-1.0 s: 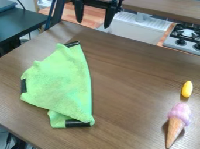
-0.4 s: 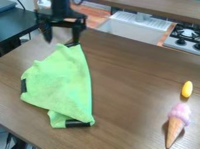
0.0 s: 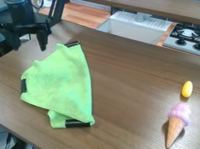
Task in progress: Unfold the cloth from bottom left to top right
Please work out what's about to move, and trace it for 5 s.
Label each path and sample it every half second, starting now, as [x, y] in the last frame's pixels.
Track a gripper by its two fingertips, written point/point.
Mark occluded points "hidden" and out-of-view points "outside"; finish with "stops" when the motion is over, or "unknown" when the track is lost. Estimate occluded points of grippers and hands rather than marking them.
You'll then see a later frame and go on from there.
green cloth with black tabs: [61, 85] [61, 85] [61, 85] [61, 85] [61, 85] [60, 85] [59, 85] [60, 86] [62, 87] [68, 85] [80, 82]
black robot gripper: [16, 50]/[43, 51] [10, 65]/[37, 63] [3, 79]/[30, 76] [5, 87]/[28, 84] [11, 91]/[29, 89] [17, 93]/[29, 91] [19, 84]/[26, 83] [38, 76]/[43, 76] [69, 68]/[74, 68] [97, 62]/[102, 61] [118, 56]/[122, 56]

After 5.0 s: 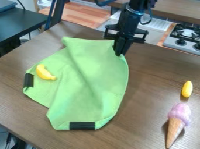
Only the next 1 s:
green cloth with black tabs: [80, 82] [87, 81] [90, 81]
black robot gripper: [118, 56]/[122, 56] [130, 54]/[135, 54] [140, 56]/[145, 55]

